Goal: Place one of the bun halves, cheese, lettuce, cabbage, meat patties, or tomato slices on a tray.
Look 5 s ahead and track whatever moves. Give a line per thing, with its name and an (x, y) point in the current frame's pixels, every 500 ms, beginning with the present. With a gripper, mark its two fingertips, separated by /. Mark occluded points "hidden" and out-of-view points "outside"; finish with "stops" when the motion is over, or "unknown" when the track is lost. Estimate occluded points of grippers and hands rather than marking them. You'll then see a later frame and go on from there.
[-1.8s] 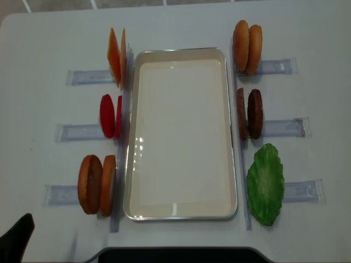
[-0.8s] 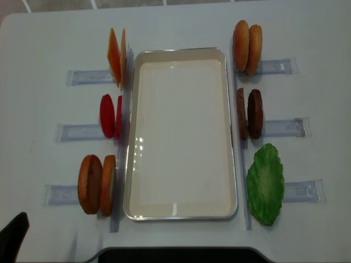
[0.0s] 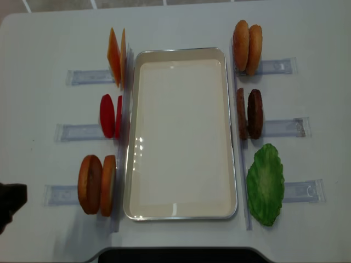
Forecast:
robot's left gripper: outside/(26, 170) outside/(18, 124) (4, 133)/(34, 130) (38, 139)/(67, 138) (79, 162)/(109, 162) (79, 162)/(110, 162) (88, 168)/(118, 168) (91, 171)/(120, 172) (93, 172)/(121, 174) (99, 174)/(108, 175) (98, 174)/(106, 176)

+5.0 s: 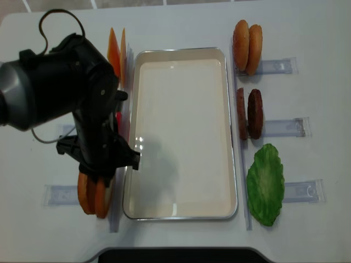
bun half with pale cut face: (105, 187) (108, 177) (132, 171) (156, 164) (175, 157) (178, 157) (183, 162) (182, 164) (182, 167) (178, 171) (176, 174)
robot's left gripper: (98, 174)/(106, 176) (104, 166)/(113, 167) (114, 167)/(122, 167) (157, 147)/(165, 146) (177, 147)/(183, 144) (178, 148)/(184, 146) (184, 154)/(190, 152) (184, 158)/(190, 156) (180, 160)/(194, 154) (167, 167)/(195, 156) (158, 166)/(189, 159)

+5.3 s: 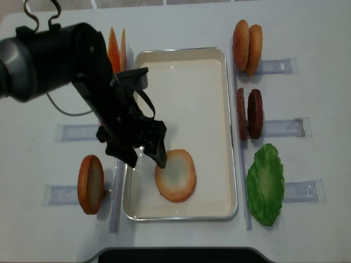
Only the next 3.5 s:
robot's left gripper: (144, 158)/(178, 155) (119, 146)/(154, 148) (73, 114)/(106, 117) (9, 97)/(45, 96) outside/(23, 129) outside/(20, 178) outside/(14, 195) outside/(18, 185)

